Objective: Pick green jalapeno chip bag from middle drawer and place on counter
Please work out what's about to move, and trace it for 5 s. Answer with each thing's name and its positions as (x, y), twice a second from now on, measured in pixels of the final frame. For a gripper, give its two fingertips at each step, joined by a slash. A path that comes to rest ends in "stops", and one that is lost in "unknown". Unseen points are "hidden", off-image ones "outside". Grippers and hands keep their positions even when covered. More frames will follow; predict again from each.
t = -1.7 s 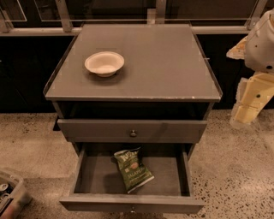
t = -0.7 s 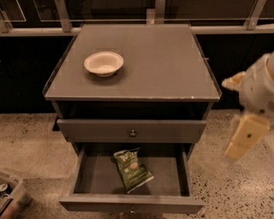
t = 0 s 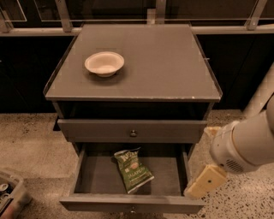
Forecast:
robot gripper: (187, 195)/(204, 130) (186, 200)/(206, 135) (178, 201)/(202, 144) (167, 201)/(196, 153) (157, 201)/(190, 162) (153, 204)/(188, 167) (143, 199)/(178, 168) (137, 194)/(173, 168) (135, 188)/(169, 164) (132, 179)/(163, 157) (130, 176)/(160, 154)

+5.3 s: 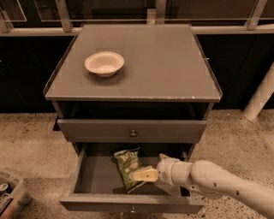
robot gripper: (130, 176)/(160, 155) (127, 174)/(156, 155) (122, 173)/(152, 156) (120, 173)/(150, 156) (122, 171)/(151, 155) (122, 170)/(152, 155) (122, 171)/(152, 157) (125, 168)/(146, 159) (129, 165)/(139, 161) stops

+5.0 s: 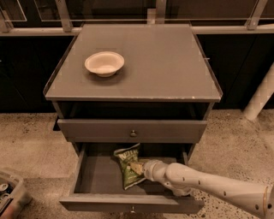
green jalapeno chip bag: (131, 166) (137, 163) (140, 167) (143, 173) (145, 176) (143, 173) (143, 164) (146, 154) (149, 153) (159, 130) (164, 108)
robot gripper: (130, 164)/(137, 161) (136, 159)/(142, 155) (140, 164)/(146, 160) (144, 171)/(150, 166) (146, 173)/(151, 168) (143, 169)/(149, 164) (143, 161)/(149, 156) (146, 151)/(152, 145) (149, 149)/(155, 143) (161, 129)/(168, 121) (167, 107)/(174, 100)

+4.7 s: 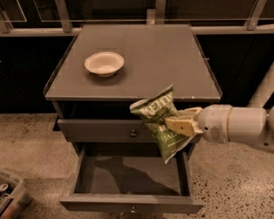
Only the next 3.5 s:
green jalapeno chip bag: (163, 123) (164, 101) (166, 79) (164, 64) (162, 61) (162, 62) (162, 62) (164, 62)
robot gripper: (165, 122)/(172, 114) (167, 100)/(174, 92) (169, 77)/(177, 70) (165, 62)/(173, 56) (162, 59)/(170, 54) (161, 59)/(169, 54) (160, 60)/(168, 55) (157, 62)/(171, 54)

